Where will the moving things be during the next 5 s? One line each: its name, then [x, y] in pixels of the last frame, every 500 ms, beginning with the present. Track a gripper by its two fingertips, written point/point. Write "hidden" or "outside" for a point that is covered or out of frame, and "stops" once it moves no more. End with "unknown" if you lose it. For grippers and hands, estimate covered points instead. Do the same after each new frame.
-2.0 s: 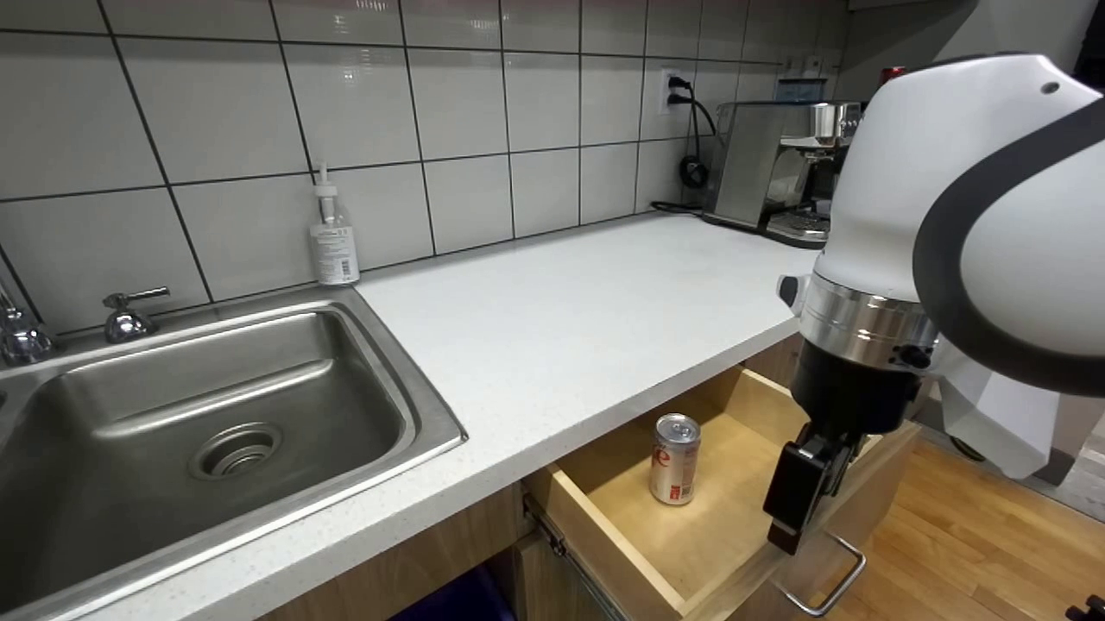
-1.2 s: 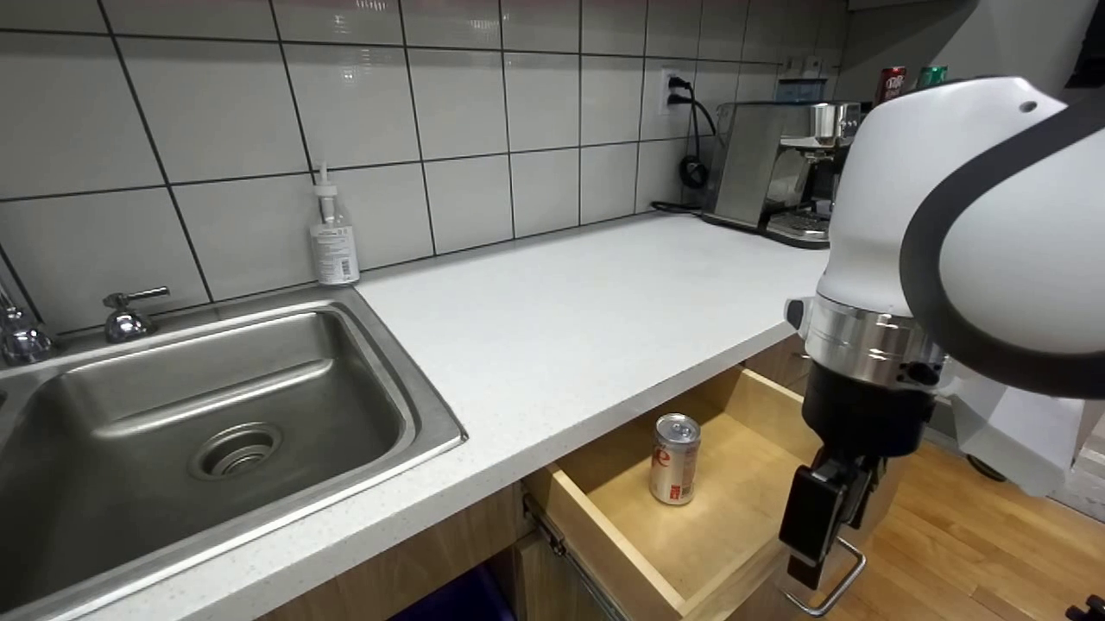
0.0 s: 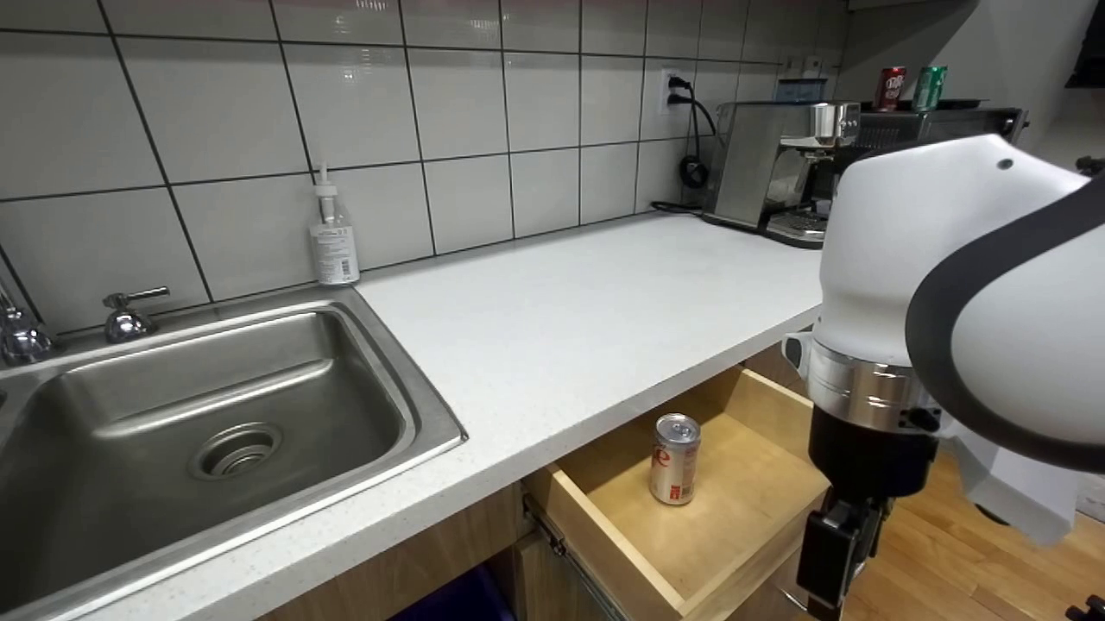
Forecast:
wooden drawer with metal handle: [722, 507] [722, 507] [718, 503] [712, 499] [705, 494] [697, 488] [687, 479] [676, 471] [666, 463] [658, 458] [655, 456]
silver and red soda can: [673, 459] [673, 459] [671, 456] [666, 453] [660, 449] [653, 443] [644, 436] stops
gripper: [855, 549]/[825, 615] [834, 541]/[799, 603] [822, 536]/[783, 595] [817, 526]/[776, 583] [809, 515]/[766, 567] [798, 500]/[753, 547] [785, 486]/[738, 530] [765, 473]/[718, 514] [748, 461]/[700, 499] [735, 453]/[687, 489] [734, 449]/[686, 485]

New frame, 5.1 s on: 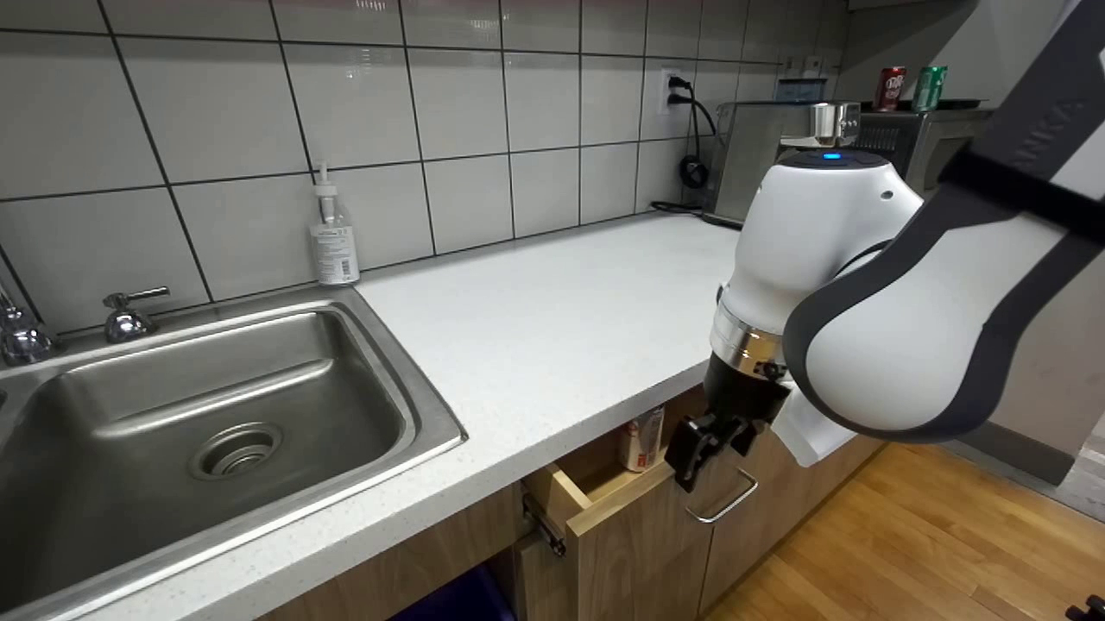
gripper: [734, 449]/[686, 485] [734, 448]/[687, 483] [734, 442]/[687, 477] [734, 435]/[686, 469] [733, 432]/[686, 467] [727, 415]/[683, 451] [744, 380]/[704, 422] [771, 375]/[732, 419] [823, 336]/[777, 374] [921, 292]/[873, 316] [880, 330]/[827, 354]

